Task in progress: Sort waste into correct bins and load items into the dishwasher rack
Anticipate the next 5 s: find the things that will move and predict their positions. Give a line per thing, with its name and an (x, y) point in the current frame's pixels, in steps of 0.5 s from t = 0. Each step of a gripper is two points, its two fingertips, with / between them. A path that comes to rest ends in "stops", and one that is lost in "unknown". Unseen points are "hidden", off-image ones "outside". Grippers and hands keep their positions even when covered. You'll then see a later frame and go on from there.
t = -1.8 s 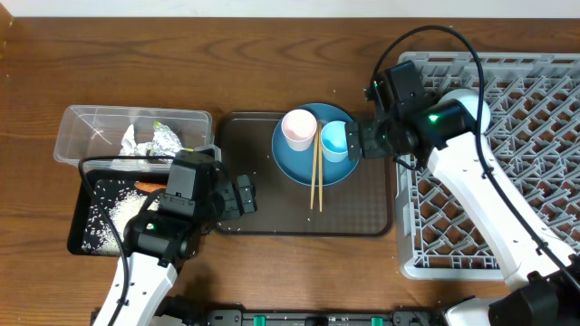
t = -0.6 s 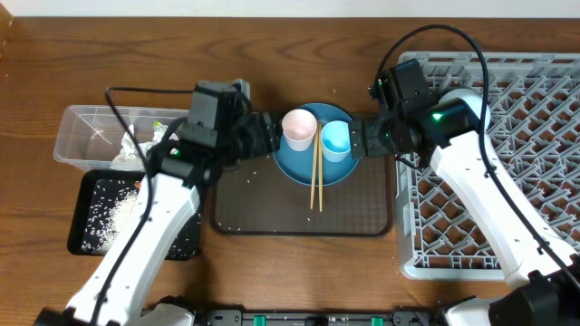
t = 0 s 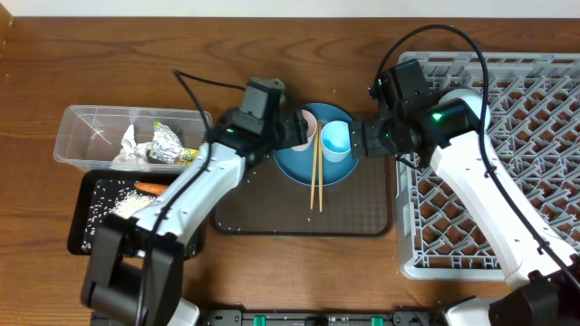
pink cup: (299, 129) (299, 129) (297, 124) (297, 122) (303, 134) (310, 146) (315, 153) (318, 158) (323, 166) (326, 168) (323, 173)
wooden chopstick: (314, 166) (314, 166) (308, 163) (304, 161) stops
robot's left gripper: (281, 130)/(308, 125) (275, 131)/(300, 127) (286, 129)/(291, 128) (273, 117)/(274, 117) (279, 139)/(279, 139) (296, 150)/(296, 150) (298, 151)/(299, 151) (305, 158)/(305, 158) (310, 164)/(310, 164) (314, 166)/(314, 166) (310, 178)/(310, 178)
robot's right gripper: (352, 141)/(398, 136) (352, 141)/(398, 136) (352, 141)/(398, 136) (352, 141)/(398, 136) (352, 141)/(398, 136) (350, 157)/(395, 153) (354, 171)/(390, 157) (344, 200)/(358, 166) (327, 190)/(336, 154) (321, 188)/(328, 163) (320, 188)/(329, 167)

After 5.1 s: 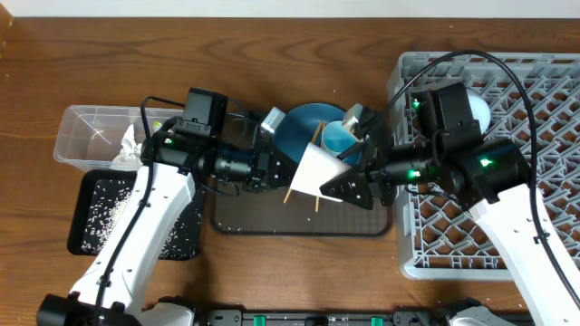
pink cup: (323, 174) (324, 166) (325, 159) (337, 152) (389, 146) (434, 147) (442, 143) (439, 136) (435, 139) (435, 151) (445, 167)
robot's left gripper: (310, 179)/(310, 178) (309, 177)/(310, 177) (313, 182)/(317, 181) (310, 187)/(318, 186) (270, 173)/(299, 170) (252, 170)/(289, 167) stops
robot's right gripper: (319, 188)/(329, 167) (316, 179)/(327, 161) (316, 171)/(328, 156) (325, 153)/(343, 140) (378, 138)/(406, 132) (422, 135)/(455, 133) (432, 128)/(464, 130) (429, 119)/(460, 122) (426, 121)/(455, 123) (422, 137)/(452, 140) (432, 152)/(463, 155)

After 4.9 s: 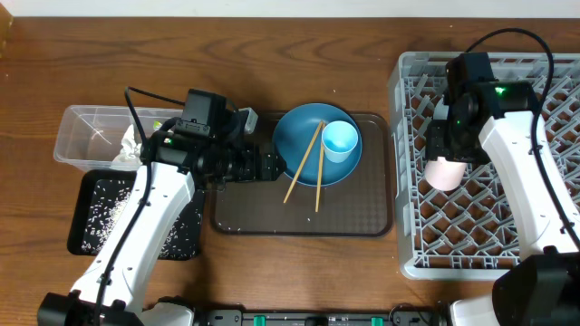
pink cup: (446, 168) (442, 163) (440, 167) (439, 169) (439, 168) (439, 167) (435, 167) (429, 168) stops
robot's left gripper: (248, 169)/(286, 166) (248, 169)/(286, 166) (248, 169)/(286, 166) (248, 169)/(286, 166) (248, 169)/(286, 166) (248, 169)/(286, 166) (248, 169)/(286, 166) (248, 169)/(286, 166) (241, 166)/(280, 164) (186, 171)/(226, 157) (180, 174)/(219, 158)
robot's right gripper: (433, 152)/(463, 155) (429, 148)/(459, 151) (427, 154)/(456, 157) (428, 151)/(457, 153) (428, 145)/(457, 146) (428, 149)/(457, 149) (424, 153)/(463, 153) (419, 144)/(452, 145) (359, 138)/(383, 135) (297, 150)/(316, 149) (287, 156)/(306, 159)

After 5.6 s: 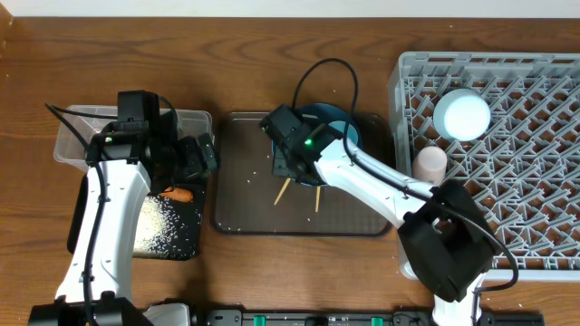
wooden chopstick: (295, 165) (296, 157) (297, 150) (298, 142) (375, 157) (436, 166) (453, 167) (438, 170) hidden hidden hidden
robot's right gripper: (288, 164)/(298, 166) (293, 169)/(300, 170) (297, 170)/(297, 170) (301, 151)/(301, 151) (391, 170)/(391, 170) (441, 176)/(441, 176) (451, 175)/(452, 175) (435, 176)/(435, 176) (421, 180)/(431, 180) (410, 171)/(422, 172) (353, 148)/(365, 147)

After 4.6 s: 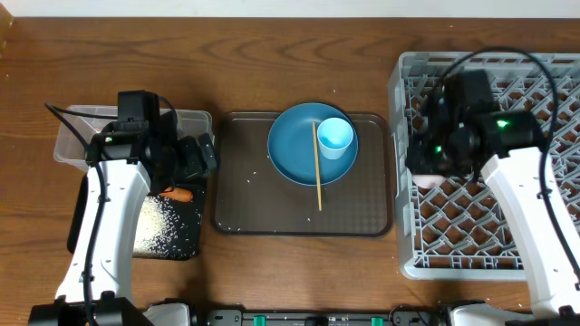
wooden chopstick: (317, 167) (317, 167) (317, 167) (317, 167) (317, 167) (316, 167) (315, 168) (314, 167) (323, 166) (364, 162) (406, 158)
robot's right gripper: (403, 159)/(414, 160) (340, 148)/(353, 147) (307, 165)/(324, 163) (310, 172)/(325, 170) (307, 179)/(319, 178) (312, 181)/(320, 180) (314, 181)/(319, 181) (316, 181)/(318, 181) (312, 176)/(312, 176) (341, 164)/(341, 164) (406, 169)/(406, 169)

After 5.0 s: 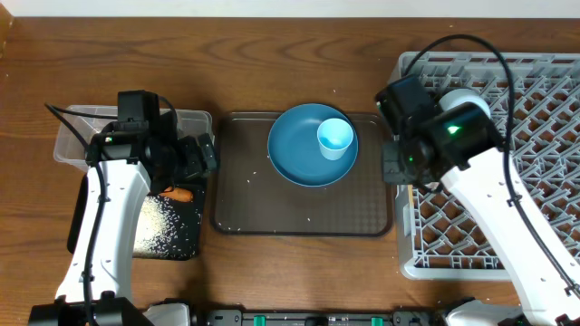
wooden chopstick: (406, 158) (414, 163) (419, 167) hidden hidden hidden hidden hidden hidden hidden hidden
robot's left gripper: (179, 174)/(219, 158) (179, 174)/(219, 158) (179, 174)/(219, 158) (179, 174)/(219, 158) (179, 174)/(219, 158) (181, 178)/(216, 151) (182, 178)/(216, 151) (181, 172)/(215, 146) (228, 162)/(243, 152) (304, 144)/(321, 140) (323, 142)/(343, 137)
robot's right gripper: (406, 169)/(406, 169) (417, 173)/(417, 173) (417, 182)/(417, 182) (414, 182)/(418, 182) (410, 181)/(421, 180) (390, 174)/(434, 174) stops

